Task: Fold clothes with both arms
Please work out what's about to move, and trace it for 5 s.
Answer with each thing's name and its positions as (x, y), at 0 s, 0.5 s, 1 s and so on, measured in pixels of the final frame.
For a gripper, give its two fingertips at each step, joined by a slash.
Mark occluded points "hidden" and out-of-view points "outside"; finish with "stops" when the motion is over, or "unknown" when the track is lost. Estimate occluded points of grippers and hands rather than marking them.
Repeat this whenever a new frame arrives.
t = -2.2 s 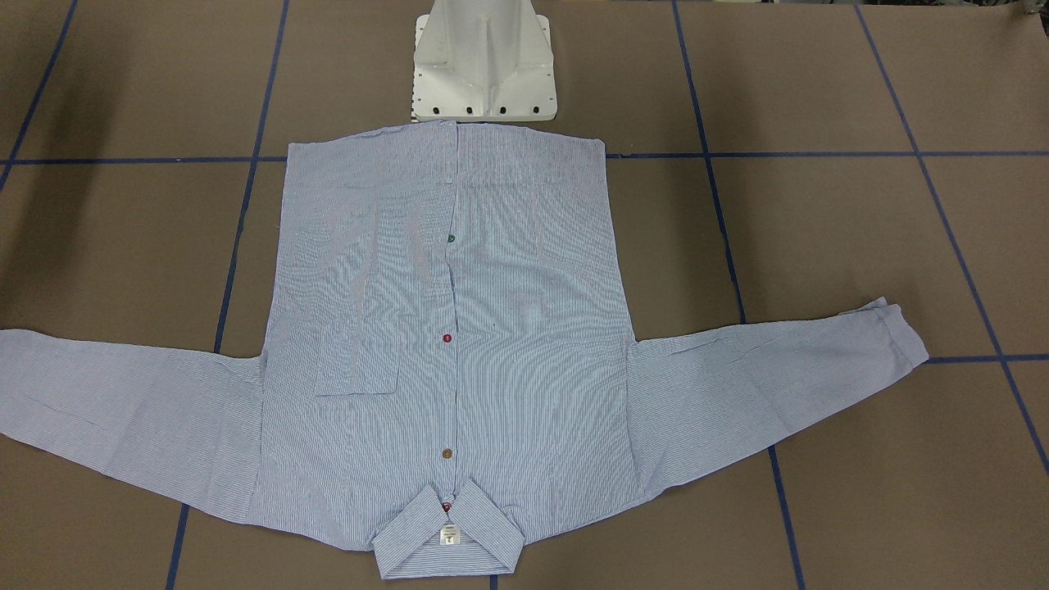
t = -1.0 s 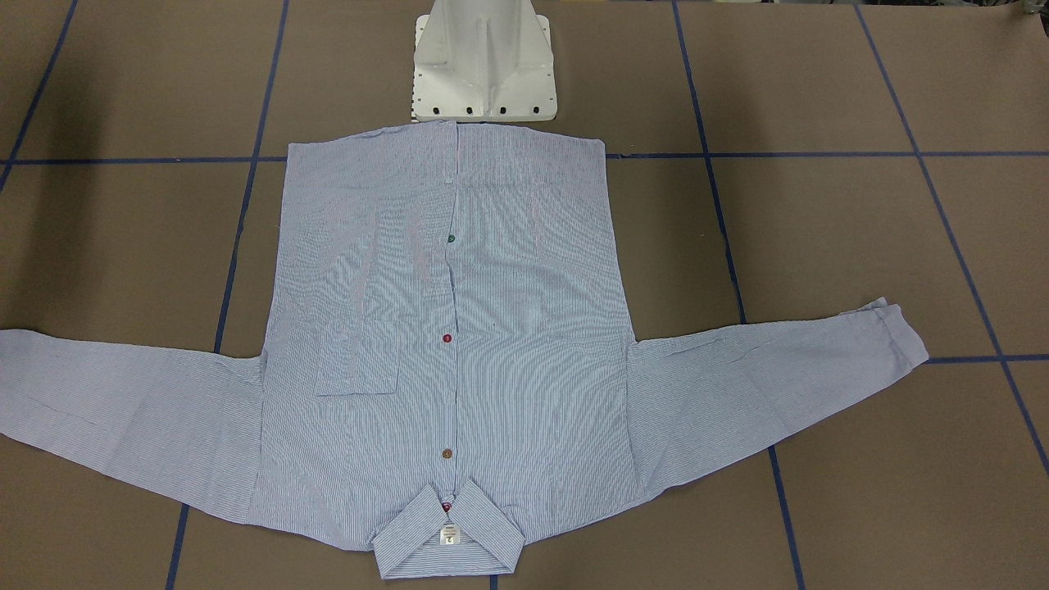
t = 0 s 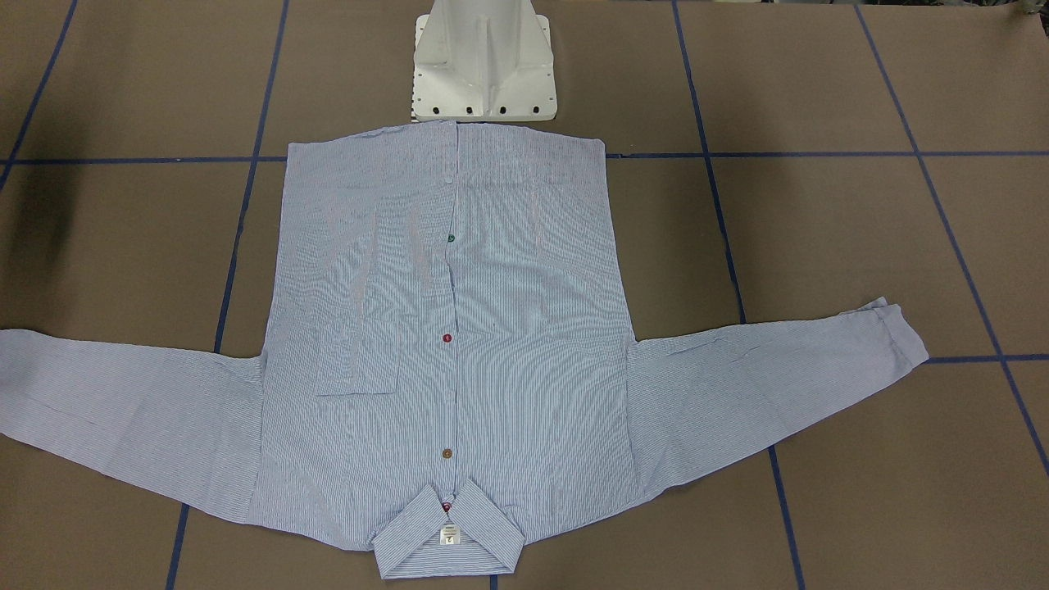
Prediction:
blue striped button-up shirt: (451, 359) (451, 359) (451, 359) (451, 359) (451, 359) (451, 359) (451, 359) (452, 359) (452, 359) (465, 357) (482, 354)
robot's right gripper: outside outside outside outside outside (1, 323)/outside outside outside outside (97, 362)/(96, 363) (307, 367)/(306, 367)

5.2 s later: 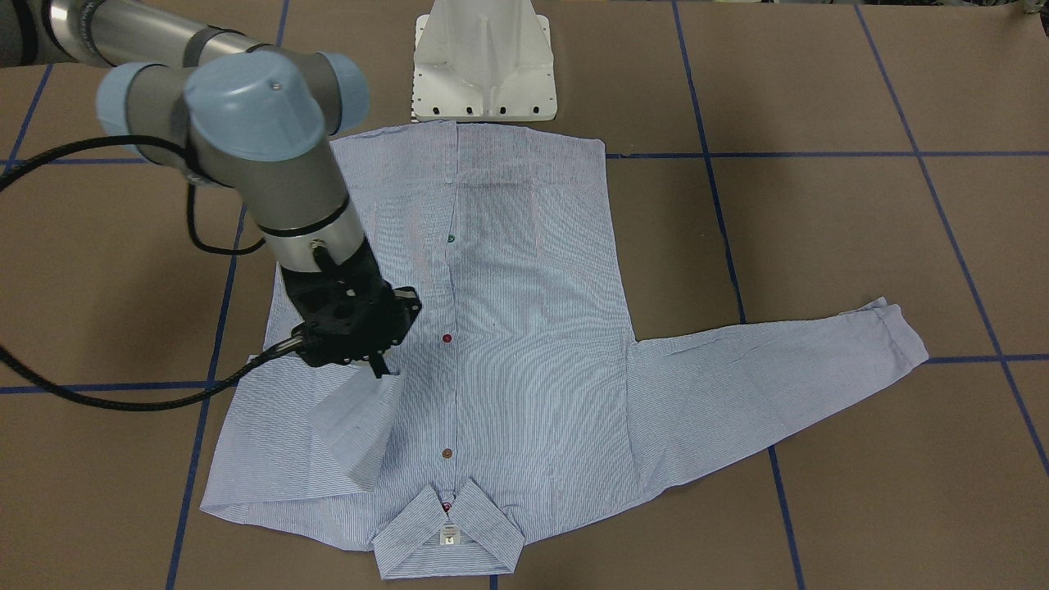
robot's right gripper: (378, 371)/(378, 371) (492, 361)/(492, 361) (581, 370)/(551, 377) (597, 374)/(532, 390) (553, 395)/(489, 408) (536, 400)/(478, 402) (532, 397)/(481, 397) (529, 401)/(504, 401) (550, 395)/(537, 395) (600, 367)/(557, 371) (601, 362)/(540, 367)

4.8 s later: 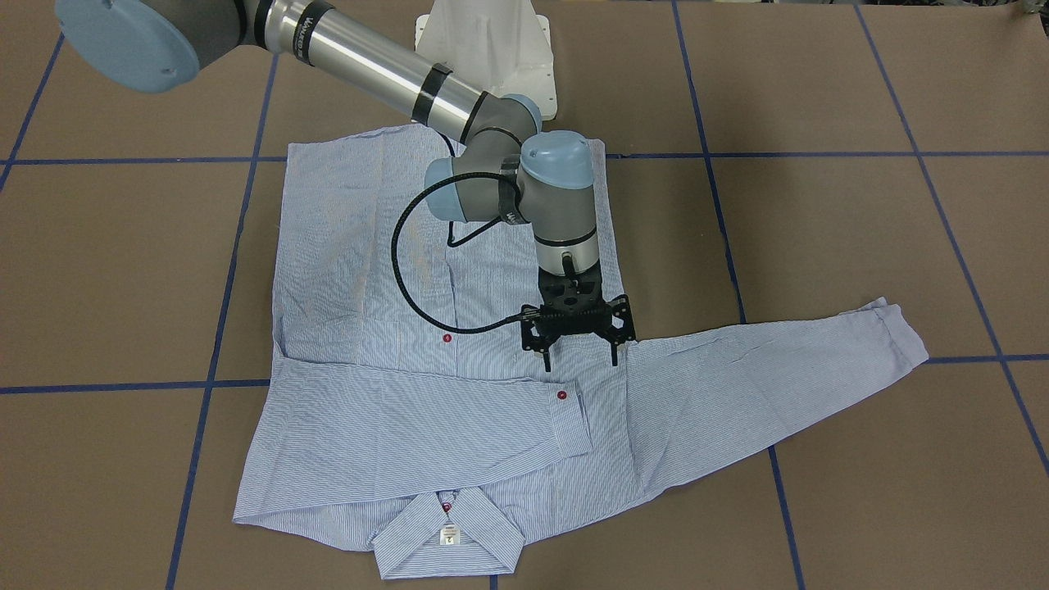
robot's left gripper: outside outside outside (1047, 298)/(986, 282) (980, 315)/(926, 304) (938, 321)/(890, 313) (922, 326)/(877, 319) (912, 325)/(869, 318) (897, 323)/(862, 317) (878, 319)/(874, 319) (851, 309)/(849, 308)
robot's right gripper: (611, 363)/(551, 369) (570, 342)/(505, 345) (416, 313)/(345, 322) (212, 268)/(130, 286) outside outside stops

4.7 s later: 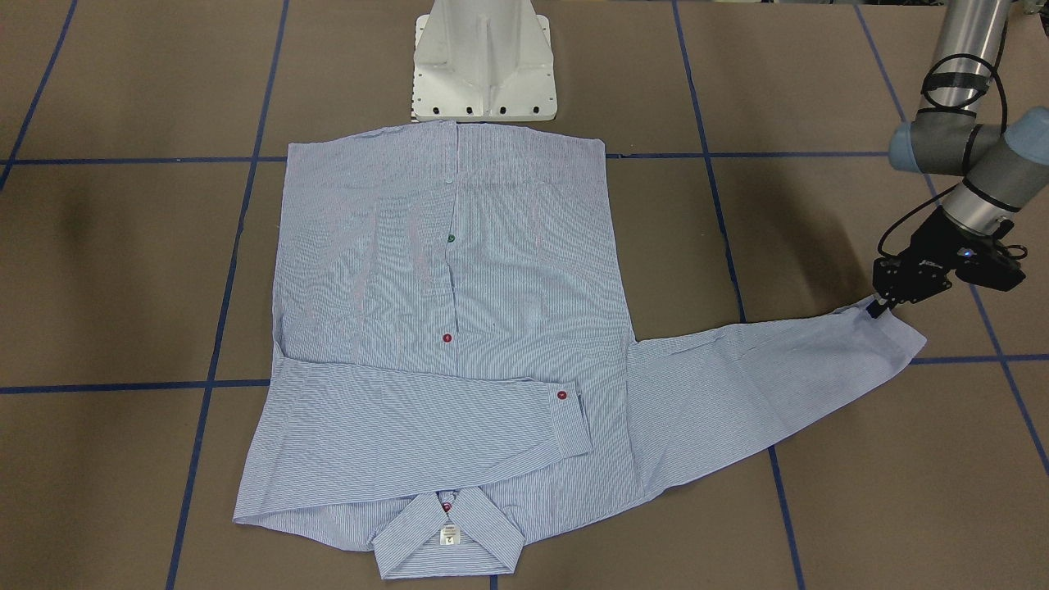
blue striped button-up shirt: (495, 349) (491, 349) (475, 346) (459, 344) (450, 342) stops
robot's left gripper: (872, 316)/(870, 315) (837, 314)/(835, 313) (742, 342)/(739, 341) (597, 322)/(593, 322) (495, 312)/(491, 312) (443, 315)/(439, 315) (404, 316)/(379, 319) (372, 303)/(299, 308) (407, 289)/(338, 287) (480, 253)/(409, 237) (532, 229)/(462, 205)
robot's right gripper: outside outside outside outside outside outside outside outside outside (143, 311)/(71, 332) (290, 390)/(230, 403)

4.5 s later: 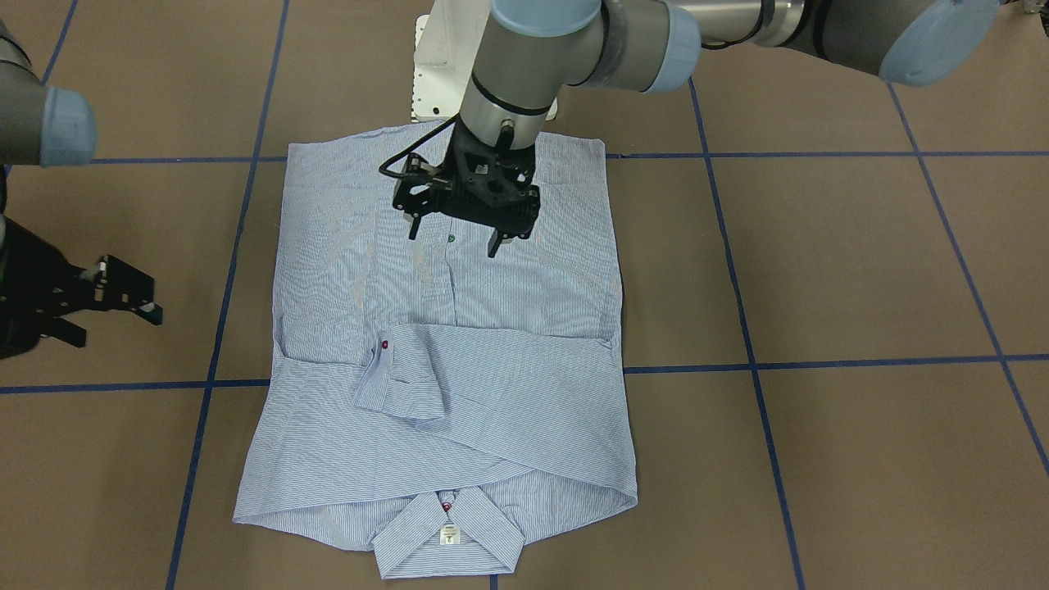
robot's left gripper: (484, 252)/(413, 235) (532, 228)/(462, 204) (533, 221)/(463, 195) (533, 219)/(463, 193) (533, 219)/(463, 193) (535, 220)/(464, 195) (540, 224)/(470, 200) (543, 226)/(474, 203) (557, 231)/(489, 209) (611, 219)/(547, 199) (651, 192)/(592, 174)
robot's right gripper: (151, 315)/(79, 336) (296, 393)/(236, 405) (369, 404)/(324, 411) (383, 398)/(348, 402) (377, 398)/(358, 400) (351, 411)/(350, 411) (327, 423)/(326, 423) (309, 415)/(309, 415) (326, 401)/(304, 404) (333, 315)/(273, 319) (321, 210)/(265, 211)

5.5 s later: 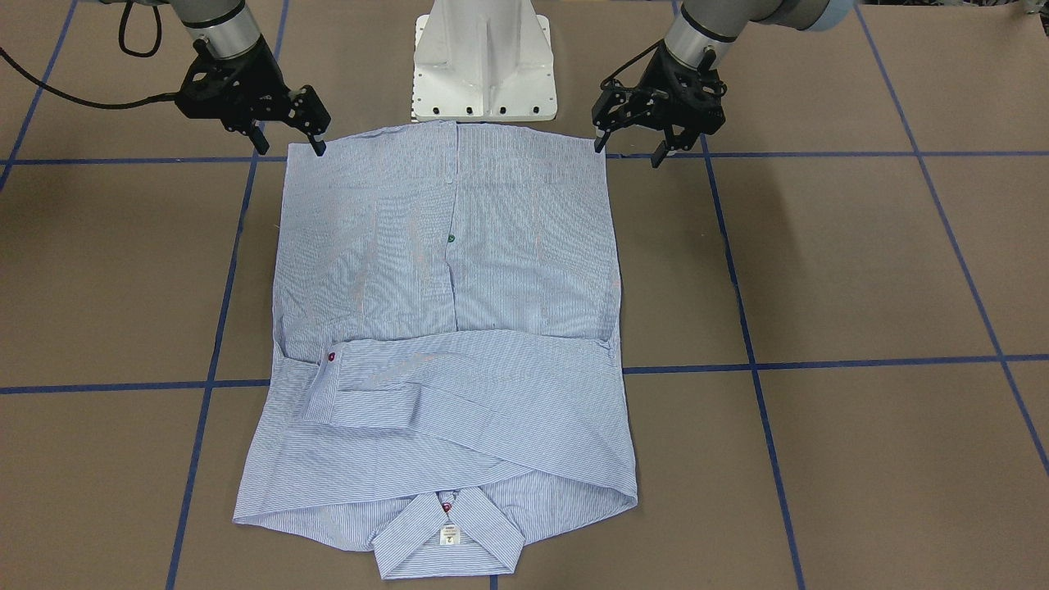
robot's left gripper: (651, 166)/(599, 151) (635, 153)/(587, 143) (627, 154)/(585, 147) (613, 153)/(580, 146) (606, 156)/(577, 150) (607, 156)/(579, 151) (606, 154)/(580, 150) (604, 153)/(582, 150) (604, 153)/(586, 151) (601, 153)/(592, 152) (595, 150)/(594, 150)

